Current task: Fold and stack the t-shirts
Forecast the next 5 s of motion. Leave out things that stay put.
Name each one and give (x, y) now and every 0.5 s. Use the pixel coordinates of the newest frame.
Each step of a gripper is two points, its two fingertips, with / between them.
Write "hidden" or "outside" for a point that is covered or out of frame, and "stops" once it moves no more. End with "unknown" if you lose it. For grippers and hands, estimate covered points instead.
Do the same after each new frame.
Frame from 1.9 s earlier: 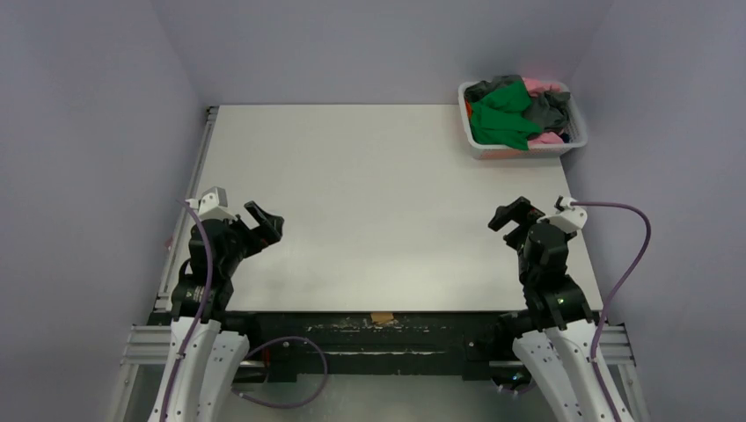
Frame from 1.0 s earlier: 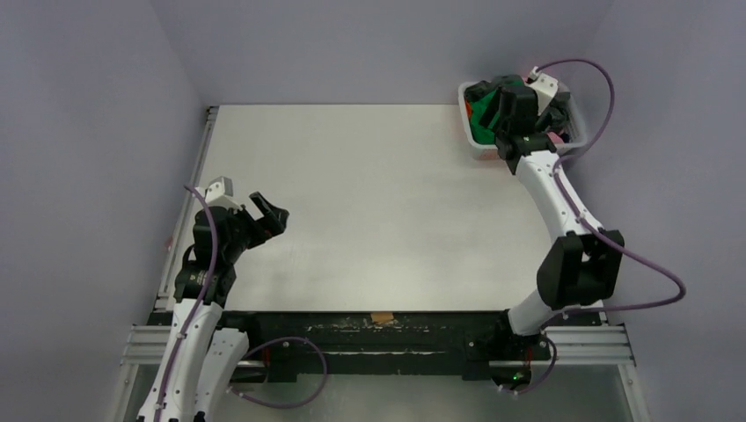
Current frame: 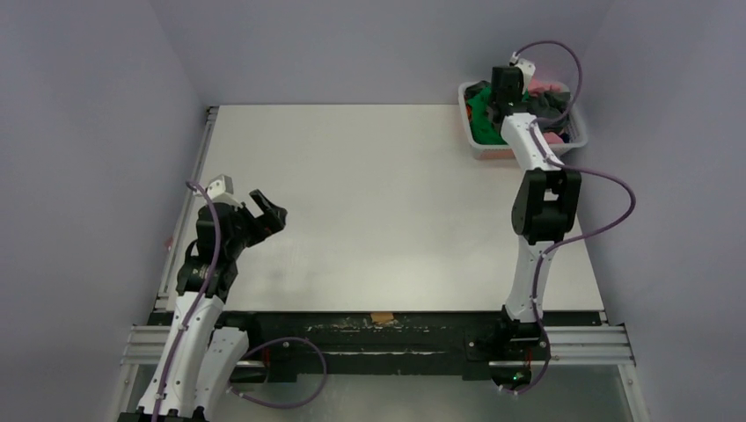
green t-shirt: (499, 114) (443, 73) (380, 193) (394, 222) (394, 222) (394, 222) (381, 210) (318, 230) (347, 251) (367, 236) (367, 235)
robot's left gripper: (255, 224)/(283, 211) (255, 224)/(282, 212) (260, 236)/(285, 220) (303, 264)/(328, 253) (324, 218)/(348, 212) (356, 202)/(356, 202) (333, 180)/(333, 180) (254, 194)/(254, 194) (275, 160)/(275, 160) (321, 141)/(348, 142) (293, 187)/(324, 183)
robot's right gripper: (499, 109)/(500, 109) (442, 38)/(443, 38) (409, 184)/(436, 184) (438, 200)/(468, 204) (433, 211)/(460, 216) (433, 204)/(439, 206) (434, 177)/(434, 177) (479, 159)/(479, 159) (488, 105)/(488, 105) (439, 124)/(446, 125) (411, 151)/(440, 154)

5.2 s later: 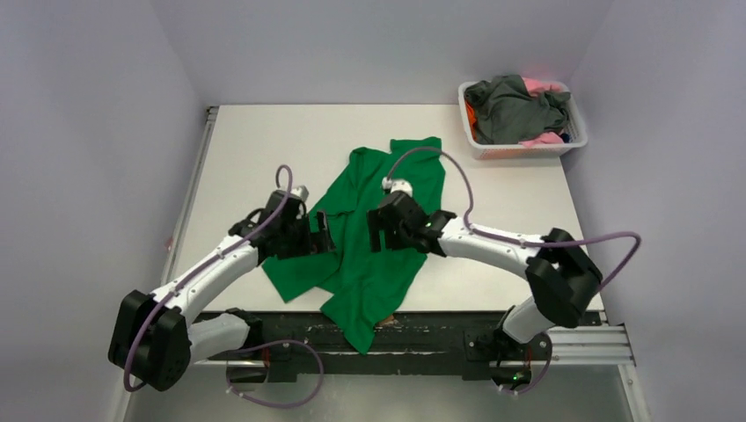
green t-shirt: (367, 235) (375, 220) (390, 190) (395, 184) (395, 184) (395, 183) (394, 180) (378, 194) (387, 230) (385, 242) (371, 241)
robot's left gripper: (303, 251)/(333, 246) (331, 242)/(359, 234) (339, 220)/(369, 217) (328, 258)/(349, 262) (345, 254)/(347, 254) (343, 258)/(343, 258) (334, 236)/(334, 236) (271, 177)/(271, 177) (153, 197)/(153, 197) (207, 149)/(207, 149) (280, 142)/(290, 138)
robot's right gripper: (374, 242)/(401, 237) (373, 225)/(400, 226) (413, 177)/(440, 184) (433, 228)/(461, 236) (421, 244)/(449, 249) (418, 267)/(441, 268) (436, 259)/(436, 259) (487, 160)/(487, 160) (582, 119)/(582, 119) (502, 81)/(502, 81) (429, 122)/(430, 122)

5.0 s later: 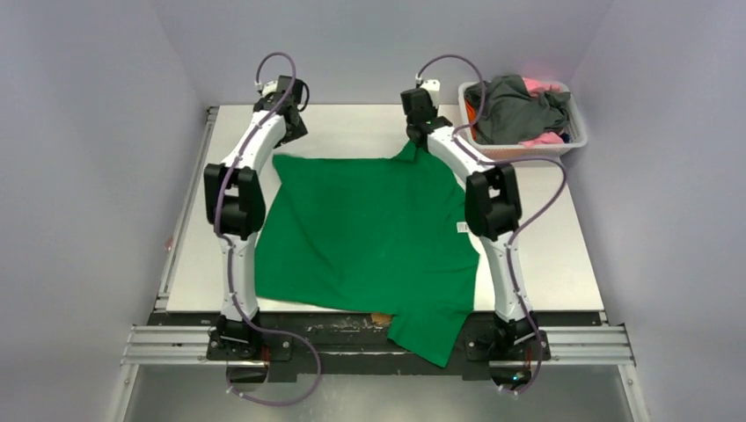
green t-shirt: (369, 241) (369, 241) (369, 241) (369, 241) (369, 241) (369, 238) (372, 214) (373, 205) stops
robot's left gripper: (279, 143)/(293, 136) (268, 149)/(298, 133) (293, 226)/(322, 215) (292, 225)/(321, 213) (298, 205)/(326, 193) (314, 193)/(341, 182) (333, 162)/(355, 147) (313, 165)/(337, 150) (253, 272)/(280, 253) (264, 273)/(272, 265) (265, 267)/(268, 264)
robot's right gripper: (424, 124)/(428, 125) (416, 125)/(443, 130) (395, 158)/(418, 164) (385, 127)/(407, 132) (410, 140)/(436, 145) (414, 181)/(439, 187) (401, 145)/(425, 152) (413, 146)/(440, 152) (449, 213)/(477, 224) stops

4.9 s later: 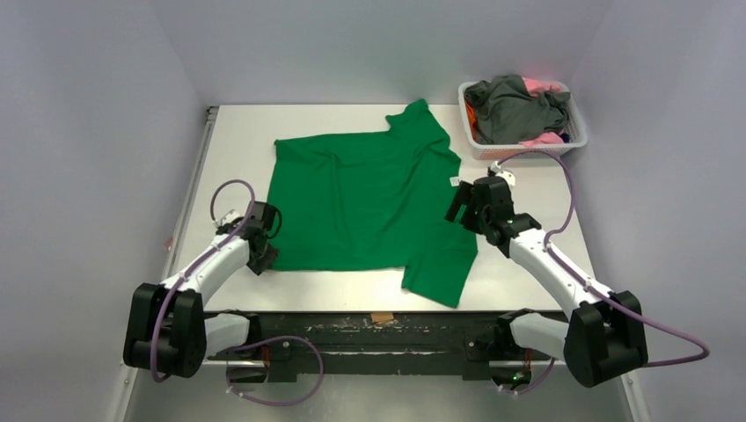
green t-shirt: (373, 205) (373, 205) (372, 206) (369, 208) (366, 215) (363, 213) (365, 200) (365, 197) (364, 196) (356, 192) (351, 191)
robot's left gripper: (265, 268)/(268, 265) (267, 262)/(267, 262) (264, 265)/(264, 265) (259, 274)/(259, 274) (253, 286)/(253, 286) (257, 271)/(257, 271) (256, 243)/(256, 243) (247, 229)/(264, 208) (263, 239)/(287, 216) (263, 248)/(287, 226) (264, 246)/(288, 224)
robot's right gripper: (450, 211)/(477, 222) (442, 232)/(469, 239) (433, 292)/(453, 292) (442, 297)/(444, 297) (444, 323)/(444, 323) (434, 267)/(434, 267) (437, 220)/(437, 220) (428, 190)/(439, 192) (413, 216)/(438, 221) (381, 194)/(404, 197) (382, 180)/(406, 182)

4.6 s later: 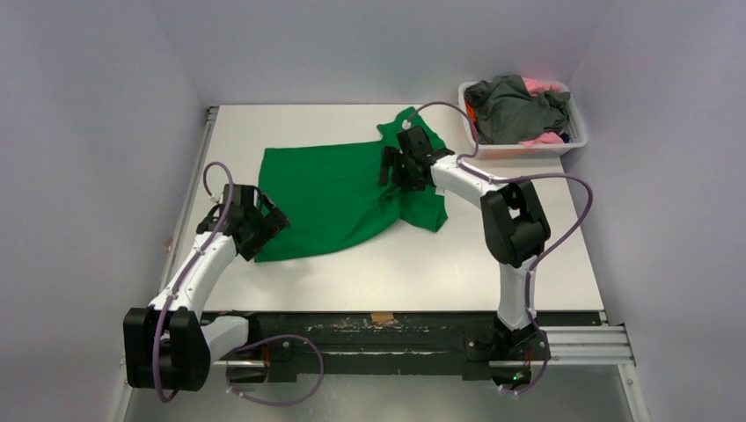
green t-shirt: (351, 190) (352, 191) (350, 191) (349, 190) (351, 191) (360, 196) (369, 221) (370, 230) stops
robot's left gripper: (263, 249)/(287, 226) (264, 245)/(288, 223) (263, 246)/(288, 224) (262, 244)/(286, 222) (281, 238)/(303, 217) (283, 243)/(307, 223) (280, 271)/(306, 252) (275, 285)/(302, 267) (263, 210)/(291, 190) (276, 168)/(299, 156) (272, 178)/(294, 168)
robot's right gripper: (381, 183)/(404, 186) (381, 182)/(405, 185) (385, 196)/(408, 198) (361, 169)/(383, 171) (392, 214)/(416, 216) (413, 237)/(436, 241) (432, 271)/(457, 279) (454, 285)/(482, 297) (435, 207)/(466, 216) (422, 162)/(449, 170) (423, 165)/(449, 173)

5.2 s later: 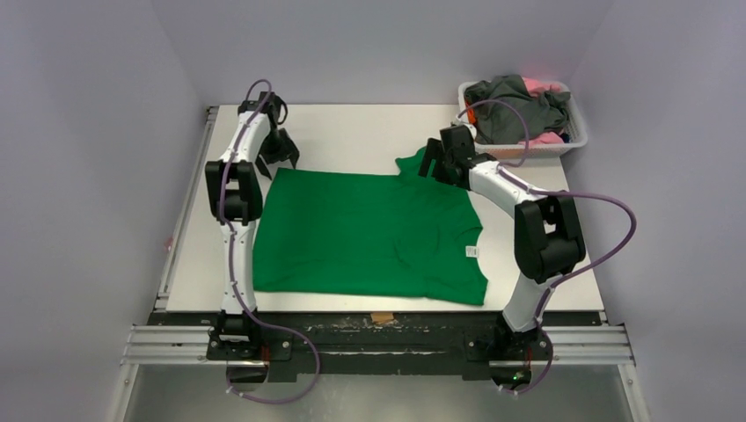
green t-shirt: (369, 231) (369, 231) (369, 231) (369, 231) (369, 231) (369, 233) (367, 244) (366, 255) stops
robot's left gripper: (273, 179)/(293, 169) (281, 175)/(282, 174) (282, 174)/(282, 174) (283, 174)/(283, 174) (283, 173)/(283, 173) (281, 174)/(281, 174) (272, 192)/(272, 192) (271, 218)/(271, 218) (249, 233)/(267, 223) (269, 228)/(298, 211) (268, 236)/(297, 220)
robot's right gripper: (424, 171)/(450, 179) (423, 173)/(448, 180) (412, 137)/(433, 140) (417, 140)/(431, 141) (430, 147)/(430, 147) (435, 145)/(435, 145) (433, 179)/(433, 179) (450, 217)/(450, 217) (432, 261)/(452, 262) (417, 244)/(445, 247) (405, 245)/(432, 246)

